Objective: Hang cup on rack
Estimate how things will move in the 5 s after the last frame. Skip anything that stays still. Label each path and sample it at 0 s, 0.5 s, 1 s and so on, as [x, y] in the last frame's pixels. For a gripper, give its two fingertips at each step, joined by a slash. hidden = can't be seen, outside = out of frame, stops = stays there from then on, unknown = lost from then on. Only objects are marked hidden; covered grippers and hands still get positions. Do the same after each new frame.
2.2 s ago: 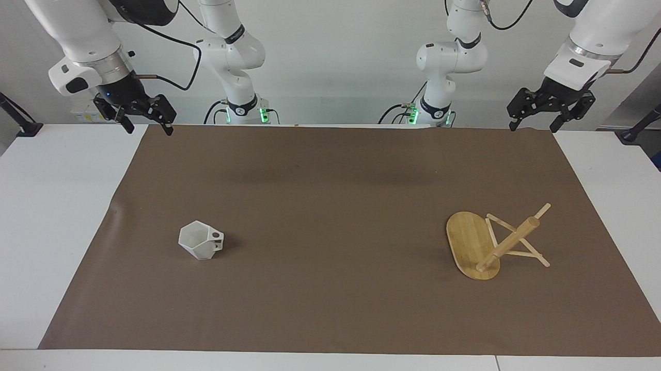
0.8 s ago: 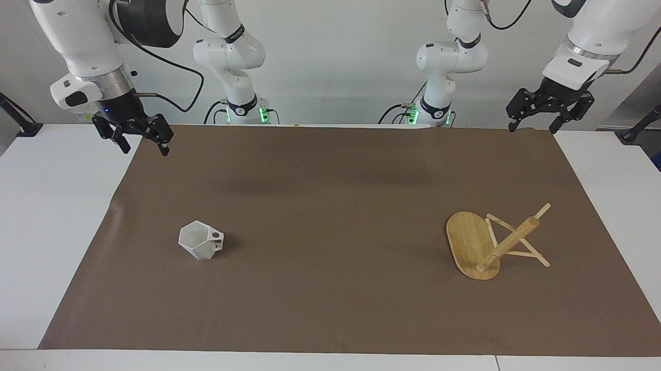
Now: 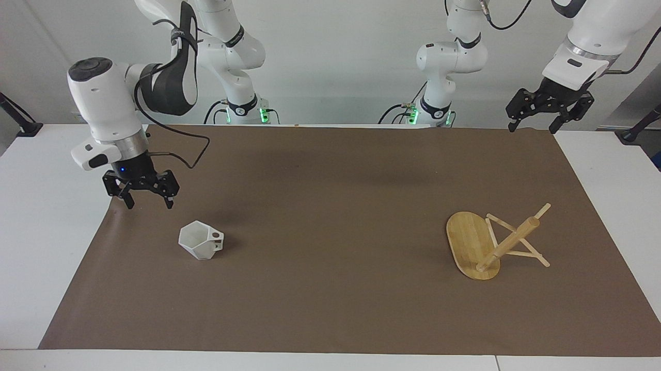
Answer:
white hexagonal cup: [200, 240] [200, 240] [200, 240] [200, 240] [198, 241] [198, 242] [203, 231] [233, 182] [290, 131] [339, 150] [370, 159]
robot's left gripper: [513, 128]/[552, 129] [513, 128]/[551, 129] [512, 128]/[550, 129] [509, 128]/[547, 129] [509, 128]/[547, 129] [509, 128]/[547, 129] [511, 129]/[549, 130] [523, 130]/[561, 130] [504, 138]/[541, 148] [482, 141]/[515, 160] [462, 145]/[487, 170]
robot's right gripper: [133, 209]/[169, 208] [147, 232]/[180, 232] [156, 235]/[188, 234] [164, 237]/[187, 237] [179, 240]/[182, 240] [182, 240]/[185, 240] [194, 211]/[196, 210] [215, 160]/[217, 159] [268, 139]/[270, 137] [318, 155]/[321, 153] [355, 173]/[358, 171]

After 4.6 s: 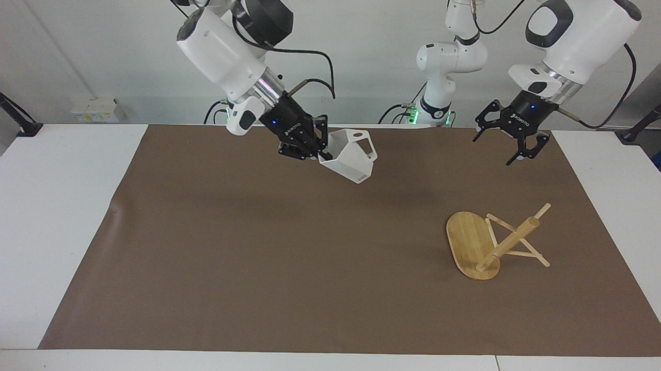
white hexagonal cup: [349, 156] [376, 160] [389, 164] [397, 166] stops
robot's left gripper: [478, 141]/[509, 162] [459, 150]/[483, 175] [446, 168]/[465, 194] [425, 169]/[441, 195] [407, 167]/[423, 193] [402, 165]/[418, 191] [400, 166]/[414, 190] stops
robot's right gripper: [327, 162]/[330, 161] [360, 172]/[363, 170] [376, 174]/[378, 172] [376, 174]/[379, 172] [377, 173]/[379, 172] [377, 173]/[380, 171] [377, 172]/[379, 171] [375, 174]/[377, 173] [375, 174]/[377, 173] [365, 173]/[390, 159] [333, 167]/[364, 150]

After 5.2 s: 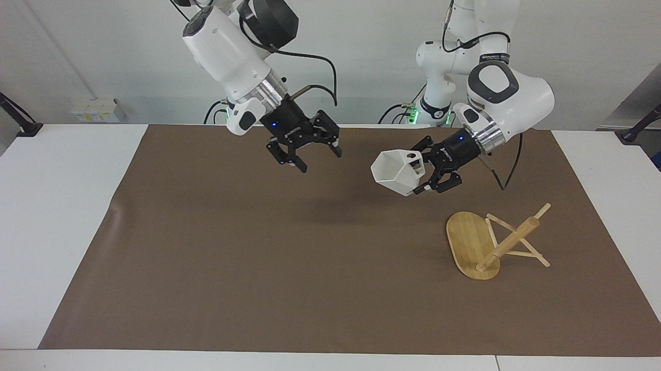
white hexagonal cup: [398, 172] [418, 190] [441, 205] [459, 219] [467, 226] [475, 231] [480, 234] [487, 239] stops
robot's left gripper: [402, 172]/[415, 191] [421, 188]/[438, 206] [439, 201]/[461, 216] [453, 210]/[478, 223] [457, 215]/[482, 226] [462, 220]/[486, 230] [465, 221]/[489, 230] [474, 223]/[497, 230] [474, 223]/[495, 230] [470, 223]/[490, 229] [469, 219]/[495, 228]
robot's right gripper: [306, 170]/[338, 155] [218, 176]/[250, 169] [154, 159]/[191, 155] [126, 146]/[165, 148] [111, 141]/[150, 145] [102, 141]/[141, 144] stops

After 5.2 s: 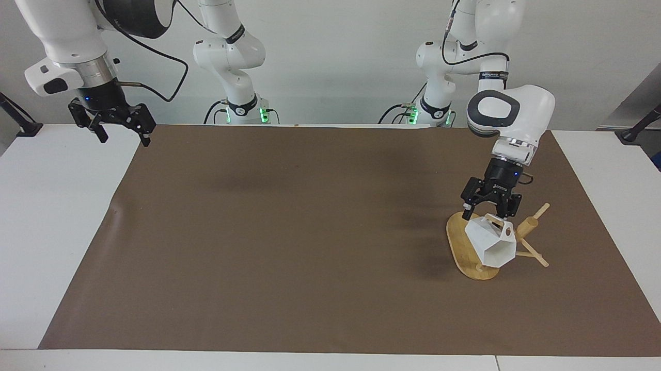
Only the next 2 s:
robot's left gripper: [474, 218]/[501, 228] [493, 203]/[523, 216] [508, 171]/[542, 181] [492, 143]/[528, 149] [499, 125]/[537, 129]

